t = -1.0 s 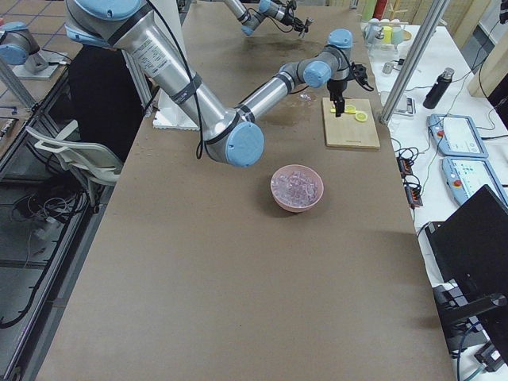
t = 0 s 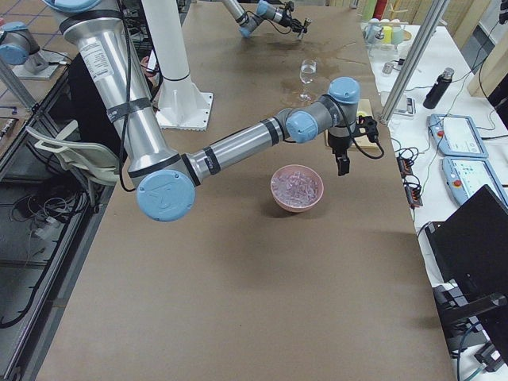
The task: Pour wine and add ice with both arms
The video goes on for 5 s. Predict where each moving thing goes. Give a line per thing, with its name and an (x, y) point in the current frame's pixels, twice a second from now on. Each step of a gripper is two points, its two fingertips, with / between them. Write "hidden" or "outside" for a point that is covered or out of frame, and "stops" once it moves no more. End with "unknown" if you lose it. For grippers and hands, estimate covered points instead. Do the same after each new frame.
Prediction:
robot's left gripper: (307, 31)/(307, 33) (306, 32)/(307, 34) (306, 32)/(306, 34) (306, 32)/(306, 35) (304, 30)/(304, 35) (299, 26)/(299, 32) (293, 22)/(291, 28) (292, 20)/(290, 24) (300, 9)/(298, 14) (301, 5)/(300, 10) (303, 2)/(303, 7)
robot's right gripper: (336, 155)/(342, 175) (336, 184)/(342, 208) (335, 201)/(339, 227) (333, 209)/(336, 236) stops

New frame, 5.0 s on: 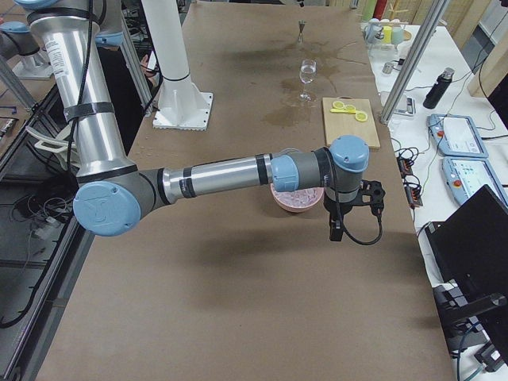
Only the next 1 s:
robot's left gripper: (303, 3)/(303, 8) outside outside

